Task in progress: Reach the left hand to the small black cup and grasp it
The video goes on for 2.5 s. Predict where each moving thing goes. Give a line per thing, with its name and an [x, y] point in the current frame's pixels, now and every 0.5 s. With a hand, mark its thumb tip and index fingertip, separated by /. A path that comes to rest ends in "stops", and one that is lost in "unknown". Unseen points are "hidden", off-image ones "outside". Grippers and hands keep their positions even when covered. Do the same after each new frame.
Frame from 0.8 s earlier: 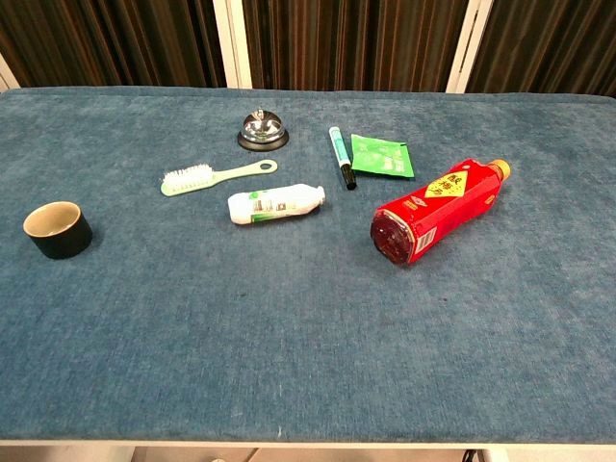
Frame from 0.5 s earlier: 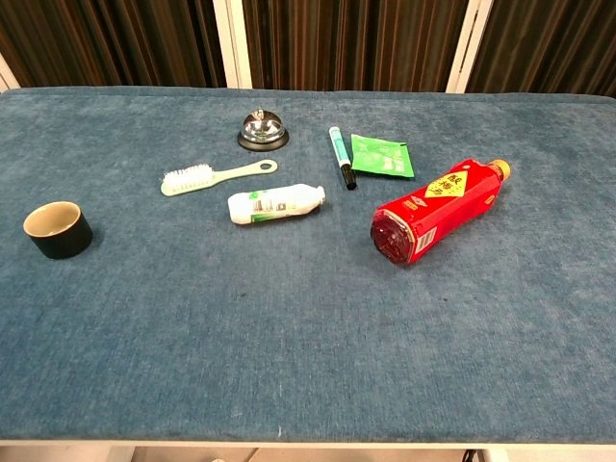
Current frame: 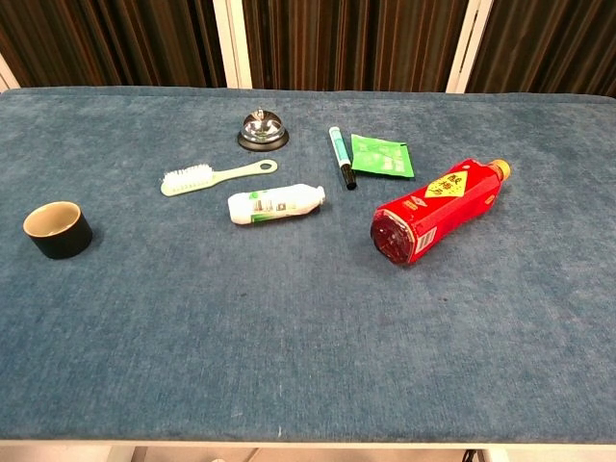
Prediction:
left robot hand: outside outside [19, 243]/[24, 170] [56, 248]/[59, 179] [75, 242]/[76, 181] [74, 236]/[75, 181]

